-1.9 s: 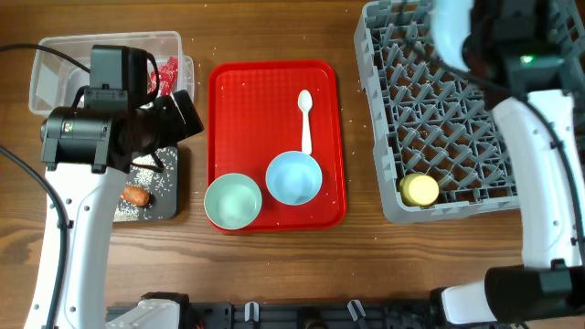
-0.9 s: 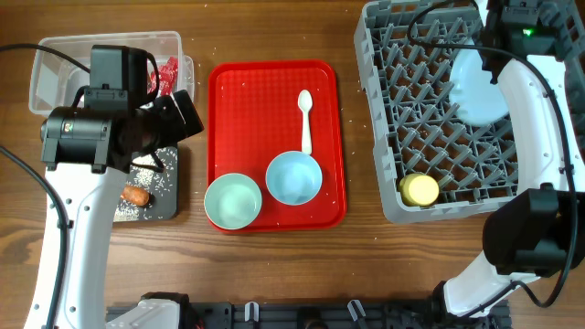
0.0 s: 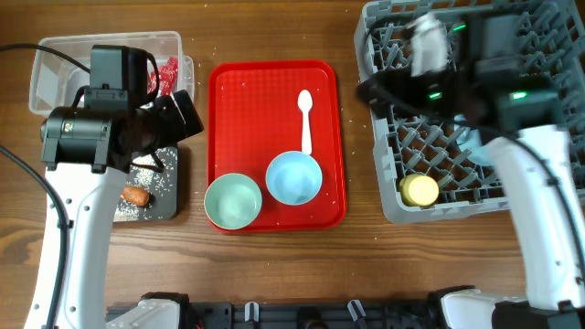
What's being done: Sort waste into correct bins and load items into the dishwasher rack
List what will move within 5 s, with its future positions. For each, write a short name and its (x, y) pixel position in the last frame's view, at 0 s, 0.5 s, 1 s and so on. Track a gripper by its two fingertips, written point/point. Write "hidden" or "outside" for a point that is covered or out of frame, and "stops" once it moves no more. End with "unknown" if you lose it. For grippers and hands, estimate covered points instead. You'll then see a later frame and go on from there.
light blue bowl: (293, 177) (293, 177) (292, 175) (368, 75) (398, 63) (427, 52) (446, 45) (440, 48) (426, 71) (409, 86) (409, 87)
robot's right gripper: (357, 92)/(393, 87) (307, 174)/(325, 177) (317, 180)/(317, 181) (408, 82)/(408, 82) (457, 30)/(457, 30) (471, 24)/(472, 24) (464, 32)/(464, 32) (450, 36)/(450, 36) (417, 43)/(436, 20) (404, 11)/outside (312, 75)/(348, 53)

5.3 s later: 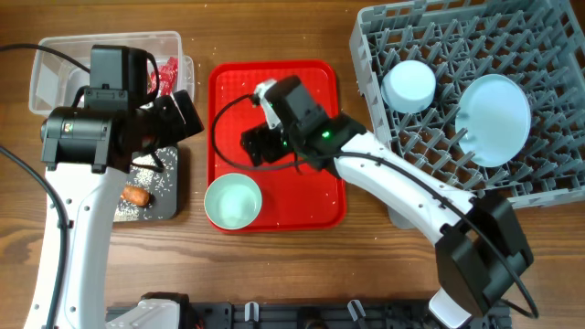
mint green bowl: (233, 201) (233, 201) (245, 188) (367, 143) (466, 107) (471, 111) (467, 114) (449, 130) (441, 136) (438, 139) (434, 143)
robot's right gripper: (243, 146)/(277, 133) (252, 193)/(272, 194) (268, 191)/(269, 192) (451, 93)/(452, 93) (476, 93)/(476, 93) (485, 97)/(485, 97) (483, 98)/(483, 97) (430, 109)/(448, 70) (411, 53)/(439, 25) (279, 122)/(317, 99) (280, 95)/(324, 86)

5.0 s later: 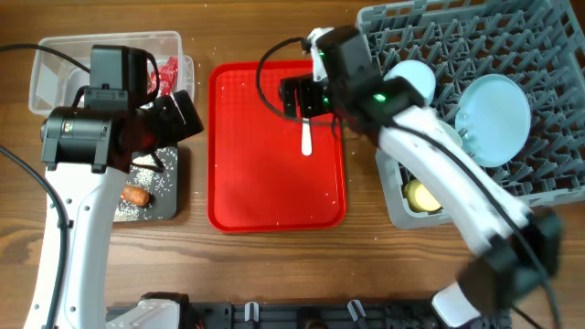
white plastic spoon: (305, 122) (305, 122) (304, 120) (301, 131) (381, 99) hidden hidden hidden hidden hidden hidden
robot's right gripper: (280, 95)/(324, 86) (285, 109)/(310, 109) (297, 110)/(306, 111) (294, 120)/(295, 120) (379, 78)/(381, 78) (388, 88)/(412, 84) (397, 84)/(451, 71) (445, 94)/(509, 94) (410, 164)/(457, 161) (409, 168)/(451, 167) (409, 168)/(451, 167)

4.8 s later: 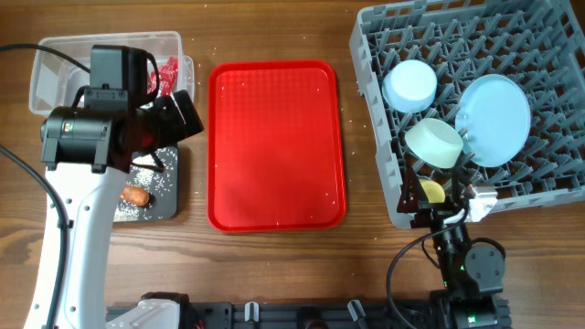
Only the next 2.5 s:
robot's left gripper: (142, 137)/(192, 116) (123, 136)/(172, 124) (146, 169)/(192, 166) (155, 176)/(201, 173) stops

